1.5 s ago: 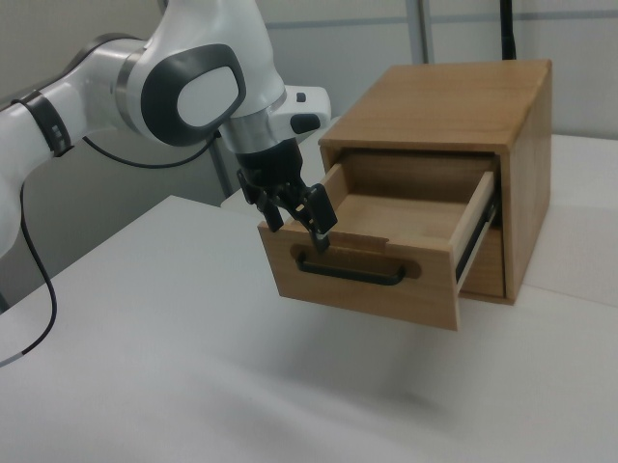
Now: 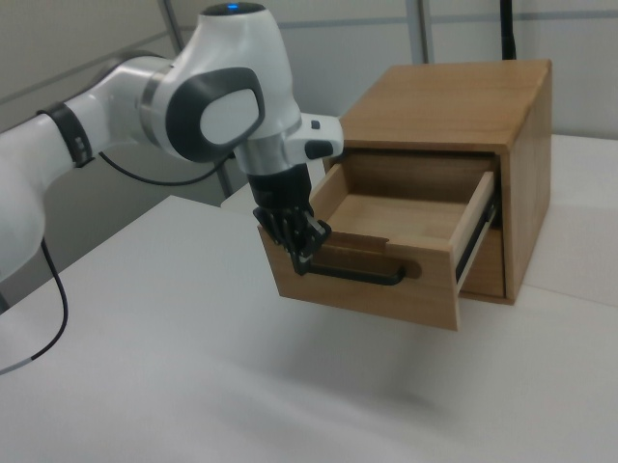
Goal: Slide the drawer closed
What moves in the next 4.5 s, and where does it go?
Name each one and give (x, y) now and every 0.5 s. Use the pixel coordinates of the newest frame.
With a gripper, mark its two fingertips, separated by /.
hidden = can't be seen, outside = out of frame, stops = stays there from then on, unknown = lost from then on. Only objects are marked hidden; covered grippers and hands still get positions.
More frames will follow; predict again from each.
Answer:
wooden drawer with black handle: (380, 239) (388, 229) (395, 218) (403, 208) (411, 198) (419, 188) (423, 182) stops
gripper: (305, 269)/(305, 269) (327, 287)/(327, 287) (347, 268)/(347, 267) (365, 246)/(365, 246) (374, 226)/(374, 226) (386, 204)/(385, 204) (385, 188)/(384, 188) (384, 193)/(384, 193) (346, 244)/(346, 244) (315, 246)/(314, 246)

